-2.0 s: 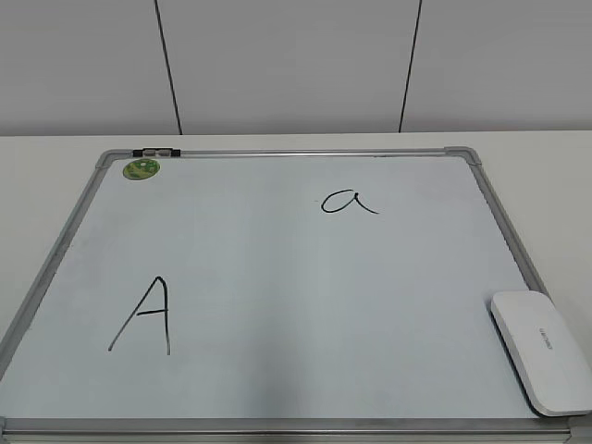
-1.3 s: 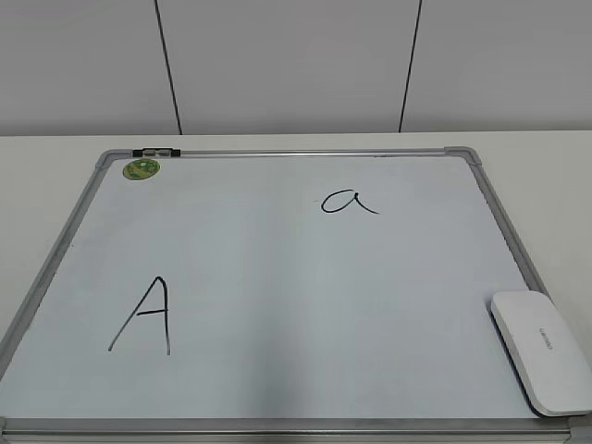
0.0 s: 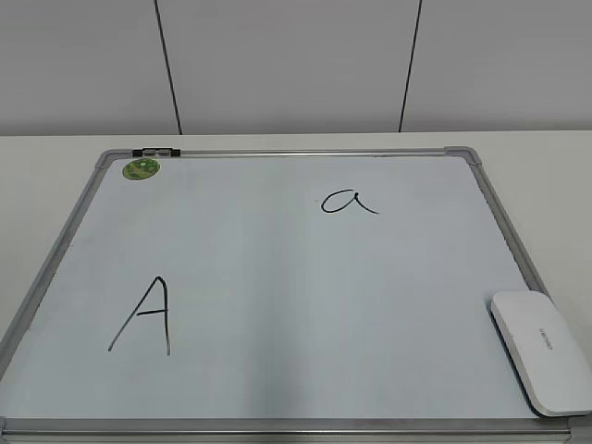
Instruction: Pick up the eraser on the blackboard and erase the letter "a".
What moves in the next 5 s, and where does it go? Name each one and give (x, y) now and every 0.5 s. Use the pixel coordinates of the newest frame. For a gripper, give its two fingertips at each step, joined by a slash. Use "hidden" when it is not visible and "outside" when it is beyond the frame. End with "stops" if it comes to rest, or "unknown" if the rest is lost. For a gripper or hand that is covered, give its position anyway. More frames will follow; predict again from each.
left gripper: outside outside outside outside (36, 238)/(0, 241) (47, 241)/(12, 244) (55, 241)/(21, 245) (58, 236)/(27, 243) (60, 241)/(34, 247) (63, 250)/(38, 257) (63, 253)/(42, 259)

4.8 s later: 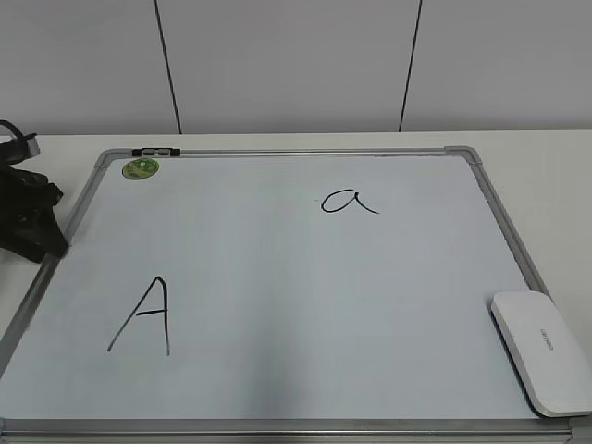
right gripper: outside outside outside outside outside outside (575, 346)/(590, 342) (559, 345)/(590, 340) (544, 346)/(590, 339) (529, 335)/(590, 329) (516, 347)/(587, 339)

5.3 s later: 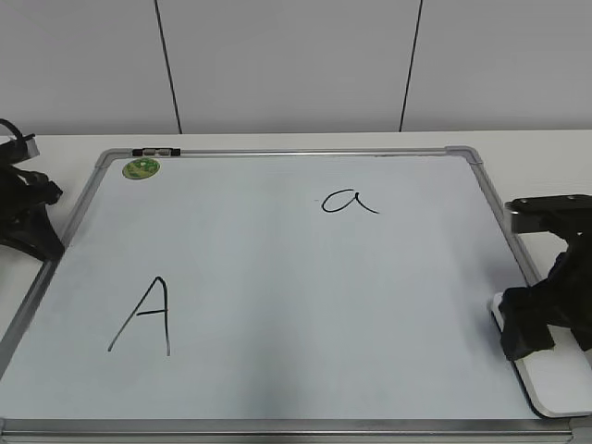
white rectangular eraser: (543, 352) (545, 352) (545, 345) (541, 328) (519, 270) (497, 211) (448, 196) (406, 189) (393, 201) (375, 206) (356, 211)
right gripper: (509, 355)/(585, 346) (507, 352)/(581, 341) (509, 345)/(582, 334) (506, 328)/(578, 316) (485, 270)/(552, 255) (463, 211)/(525, 194) (419, 195)/(473, 180) (380, 186)/(429, 174) (370, 200)/(416, 186) (351, 207)/(397, 189) (332, 214)/(377, 192)

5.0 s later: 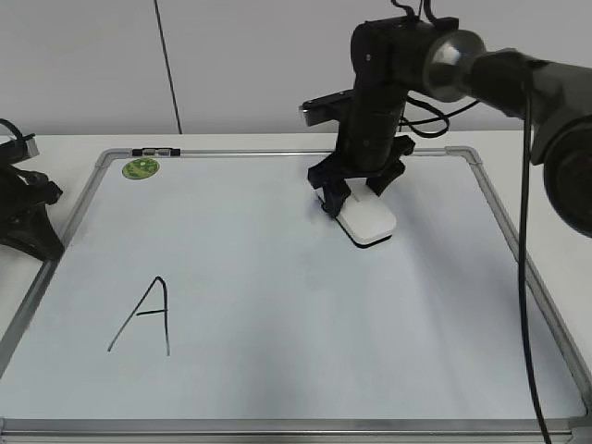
white rectangular eraser: (356, 211) (334, 216) (337, 215) (381, 199) (427, 199) (473, 209) (511, 215) (518, 210) (508, 231) (499, 234) (499, 247)
right gripper: (332, 214)/(377, 192) (310, 219)/(354, 196) (314, 217)/(358, 194) (358, 201)/(402, 181) (401, 202)/(449, 183) (443, 212)/(498, 192) (477, 218)/(537, 199) (485, 210)/(548, 200) (475, 229)/(537, 220) (469, 232)/(528, 223) (468, 244)/(527, 235)

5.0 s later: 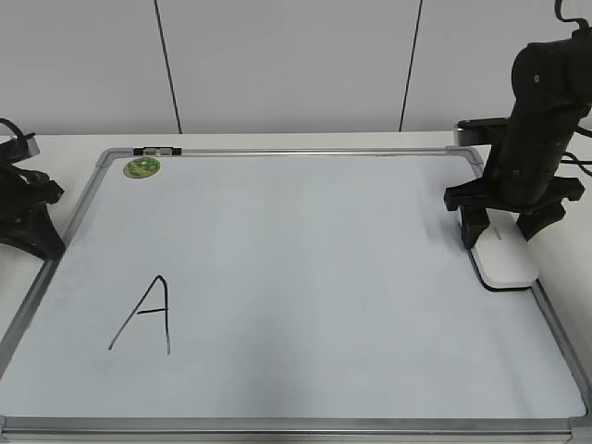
left gripper: (61, 254)/(46, 258) (66, 249)/(40, 255) (71, 243)/(34, 253) (48, 185)/(5, 194) outside outside outside outside outside outside outside
right gripper: (468, 245)/(526, 237) (472, 227)/(530, 218) (475, 209)/(534, 199) (487, 160)/(548, 152) (515, 80)/(586, 75) outside outside outside outside outside outside

